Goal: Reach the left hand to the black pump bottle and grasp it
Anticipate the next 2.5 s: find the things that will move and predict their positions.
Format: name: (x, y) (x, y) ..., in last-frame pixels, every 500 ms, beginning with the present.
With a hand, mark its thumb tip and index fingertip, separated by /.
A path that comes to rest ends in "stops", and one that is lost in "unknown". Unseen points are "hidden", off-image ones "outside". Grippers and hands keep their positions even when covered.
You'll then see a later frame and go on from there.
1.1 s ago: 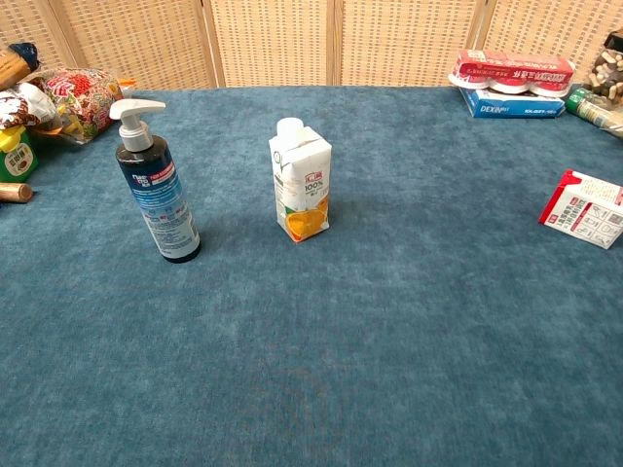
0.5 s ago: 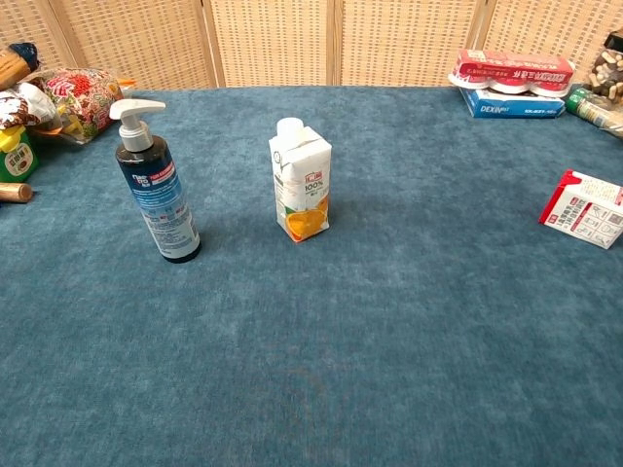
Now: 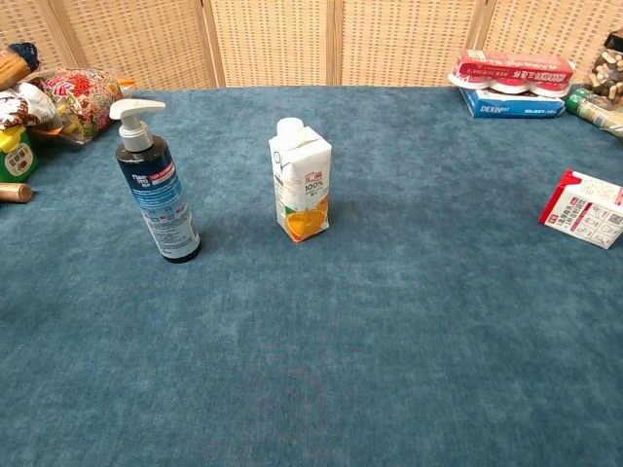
black pump bottle: (159, 187) (159, 187) (159, 187) (161, 187) (151, 190) (75, 99)
left five-fingered robot hand: outside (48, 236)/(51, 125) (131, 223)/(128, 119) (190, 221)/(190, 131) (198, 199)/(176, 171) (128, 103)/(101, 76)

